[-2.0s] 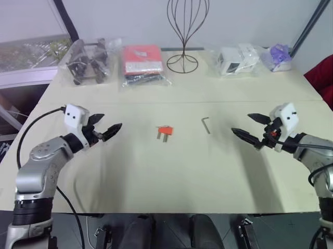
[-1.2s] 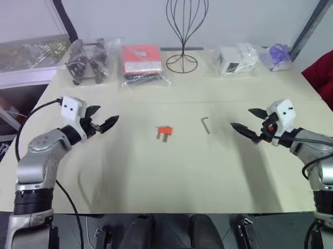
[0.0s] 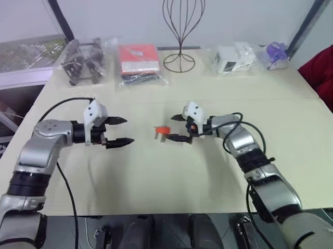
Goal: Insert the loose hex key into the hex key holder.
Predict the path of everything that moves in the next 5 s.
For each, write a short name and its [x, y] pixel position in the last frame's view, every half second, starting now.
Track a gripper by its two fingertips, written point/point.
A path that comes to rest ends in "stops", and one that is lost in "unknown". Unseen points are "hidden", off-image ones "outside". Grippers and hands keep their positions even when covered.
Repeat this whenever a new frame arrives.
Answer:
orange hex key holder with keys: [162, 132] [159, 133] [157, 133] [163, 116] [166, 96] [165, 92] [164, 90] [164, 90] [166, 89] [159, 96] [149, 112]
left gripper: [127, 121]/[134, 140] [127, 125]/[136, 144] [128, 126]/[137, 144] [131, 113]/[141, 130] [142, 95]/[152, 108] [159, 85]/[165, 97] [170, 82]/[175, 87] [168, 80]/[174, 92] [171, 84]/[176, 88] [165, 91]/[169, 95] [156, 109]/[160, 113]
right gripper: [170, 118]/[165, 136] [165, 122]/[161, 139] [162, 127]/[161, 135] [169, 108]/[168, 118] [172, 88]/[172, 98] [170, 83]/[172, 94] [169, 82]/[170, 93] [169, 80]/[171, 92] [170, 80]/[172, 91] [185, 76]/[181, 99] [206, 100]/[191, 113]

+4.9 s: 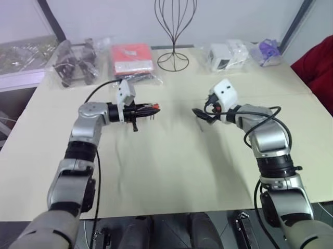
orange hex key holder with keys: [150, 110] [145, 122] [147, 125] [150, 121] [164, 103] [170, 95] [170, 93] [169, 95] [169, 98] [168, 91] [167, 91]
metal L-shaped hex key: [199, 123] [202, 123] hidden [186, 91] [176, 75] [173, 73] [175, 71] [175, 73] [176, 77] [174, 75] [173, 77]
left gripper: [158, 106]/[161, 110] [151, 119]/[155, 123] [154, 121]/[157, 125] [157, 117]/[161, 121] [171, 99]/[175, 103] [177, 91]/[181, 95] [177, 88]/[181, 92] [177, 91]/[180, 95] [176, 93]/[179, 97] [174, 87]/[178, 91] [174, 87]/[177, 90]
right gripper: [207, 98]/[191, 109] [204, 110]/[191, 127] [195, 118]/[192, 123] [186, 94]/[184, 96] [174, 64]/[172, 66] [172, 61]/[170, 63] [174, 59]/[172, 62] [174, 65]/[172, 67] [176, 70]/[174, 72] [181, 78]/[171, 83] [183, 82]/[171, 88]

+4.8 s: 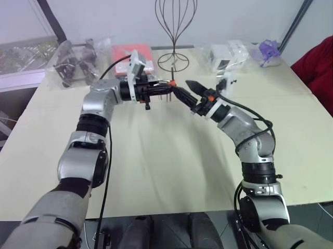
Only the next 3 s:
orange hex key holder with keys: [167, 88] [167, 94] [167, 100] [168, 105] [165, 110] [150, 129] [145, 134]
metal L-shaped hex key: [173, 73] [173, 83] [174, 92] [174, 100] [170, 108] [156, 129] [149, 132]
left gripper: [174, 84]/[177, 88] [174, 90]/[177, 94] [174, 97]/[178, 100] [174, 102]/[178, 105] [171, 107]/[174, 110] [156, 126]/[160, 126] [140, 126]/[152, 135]
right gripper: [185, 80]/[171, 87] [180, 84]/[170, 90] [176, 89]/[169, 92] [173, 93]/[169, 97] [183, 103]/[175, 114] [198, 116]/[191, 134] [196, 118]/[189, 136]

